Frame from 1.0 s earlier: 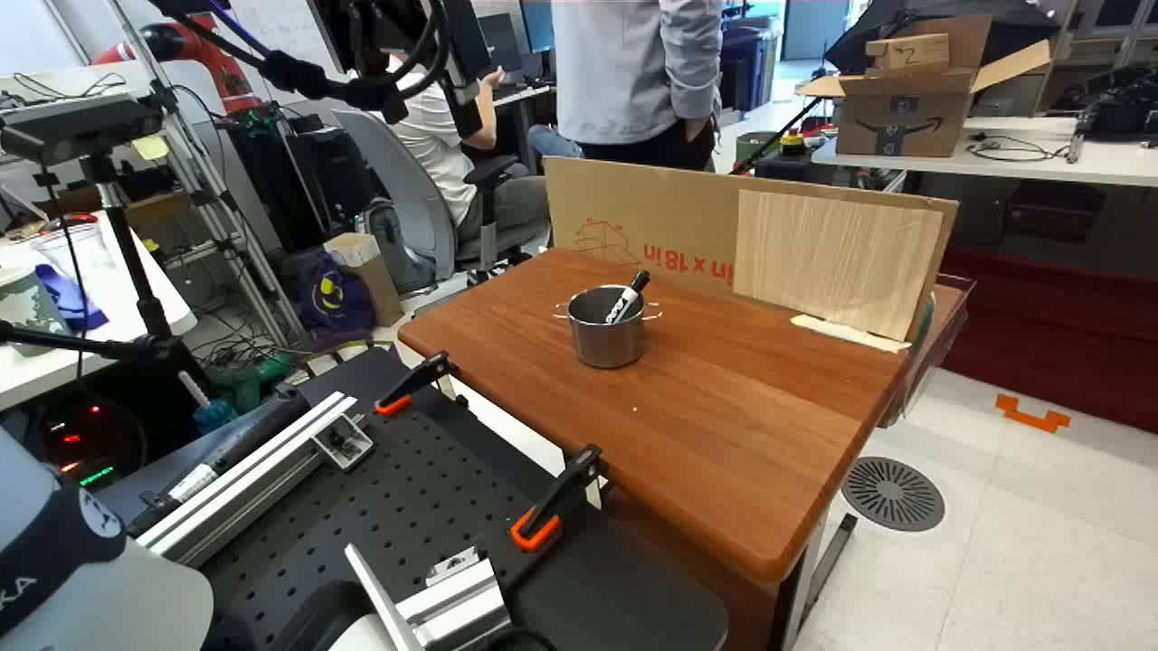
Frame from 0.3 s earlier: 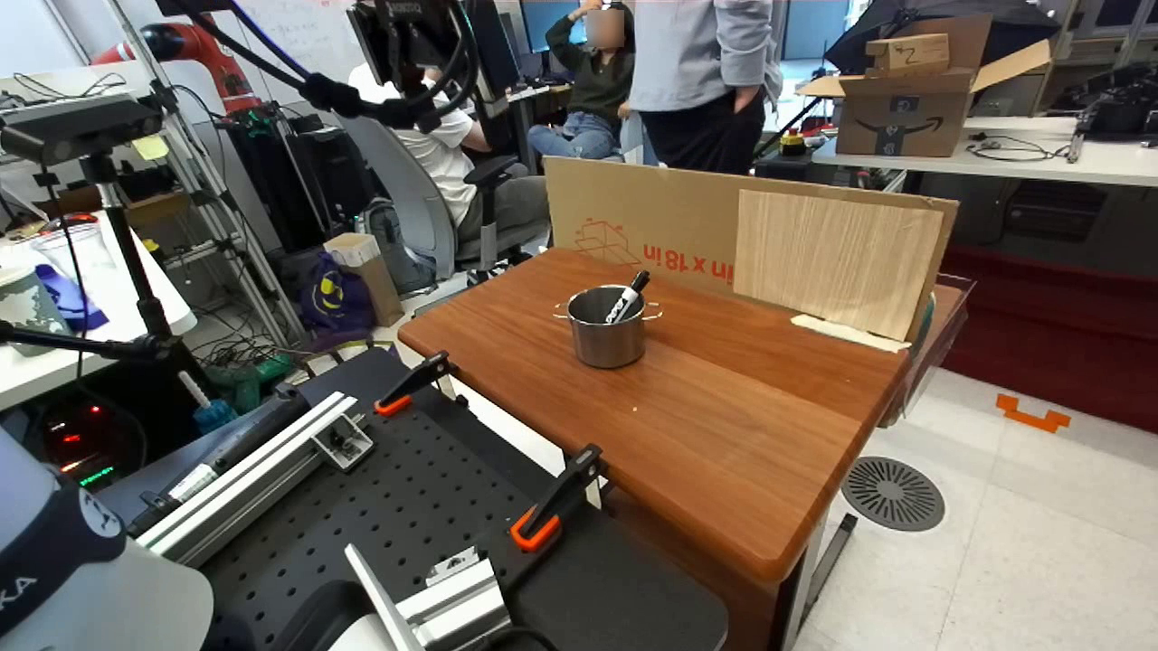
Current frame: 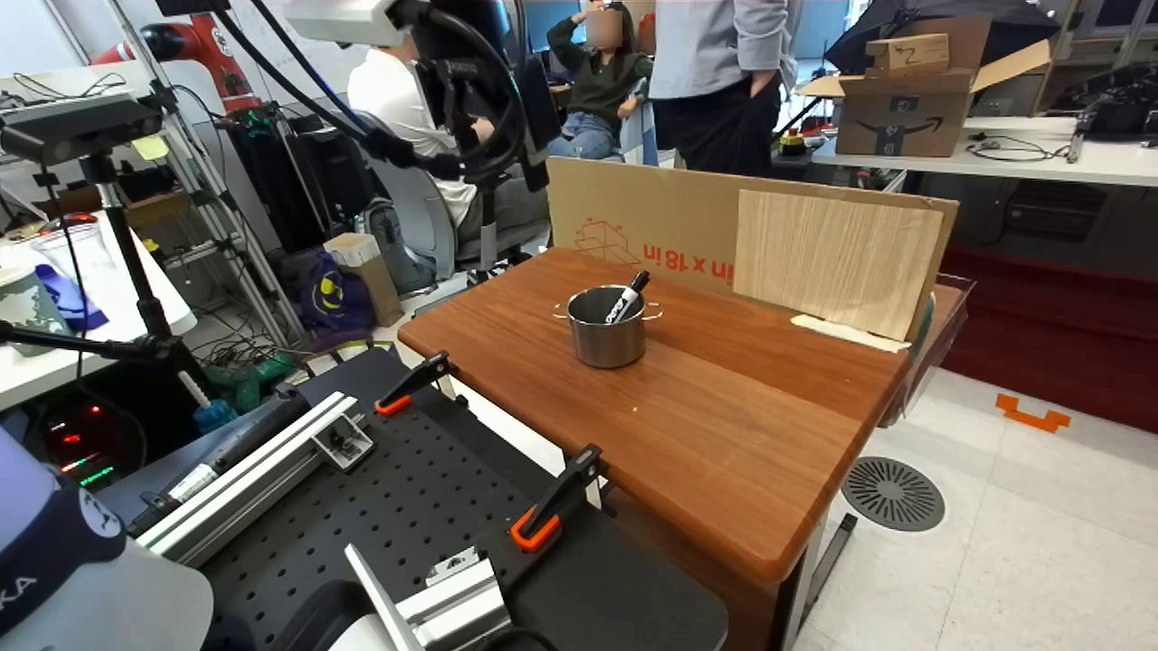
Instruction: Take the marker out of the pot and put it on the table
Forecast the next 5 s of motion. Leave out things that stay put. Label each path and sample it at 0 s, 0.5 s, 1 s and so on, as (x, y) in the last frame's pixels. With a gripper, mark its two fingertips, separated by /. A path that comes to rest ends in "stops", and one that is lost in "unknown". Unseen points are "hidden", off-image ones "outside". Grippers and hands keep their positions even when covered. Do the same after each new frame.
black and white marker: (619, 307) (619, 307) (619, 307) (618, 307) (616, 307) (615, 306) (620, 292) (638, 254) (669, 284) (691, 321) (719, 339)
gripper: (540, 187)/(482, 171) (601, 245)/(549, 223) (640, 271)/(591, 247) (654, 284)/(609, 260) (652, 294)/(621, 276) (644, 287)/(635, 282) (646, 276)/(637, 271) (672, 225)/(661, 220) (710, 253)/(697, 247) (732, 298)/(720, 290) (756, 325)/(745, 317)

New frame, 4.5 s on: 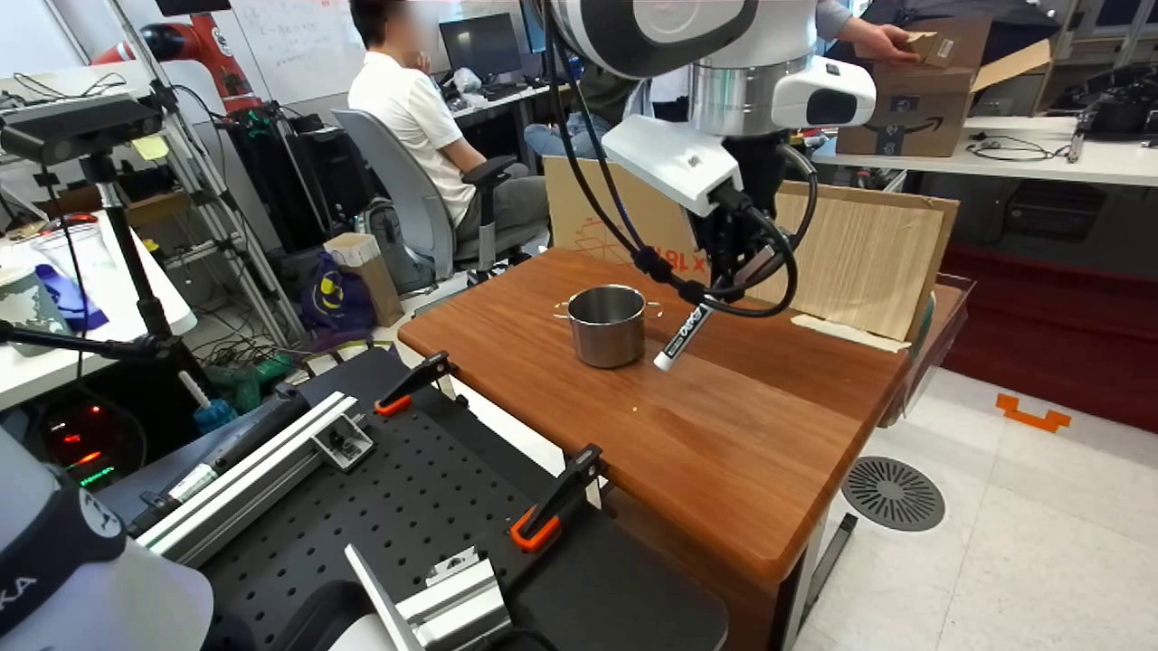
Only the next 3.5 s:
black and white marker: (693, 324) (721, 340) (746, 355) stops
gripper: (733, 300)/(721, 292) (759, 326)/(748, 318) (791, 348)/(780, 339) (798, 350)/(785, 340) (819, 360)/(775, 330) (828, 357)/(771, 320) (822, 315)/(762, 279) (773, 263)/(713, 231)

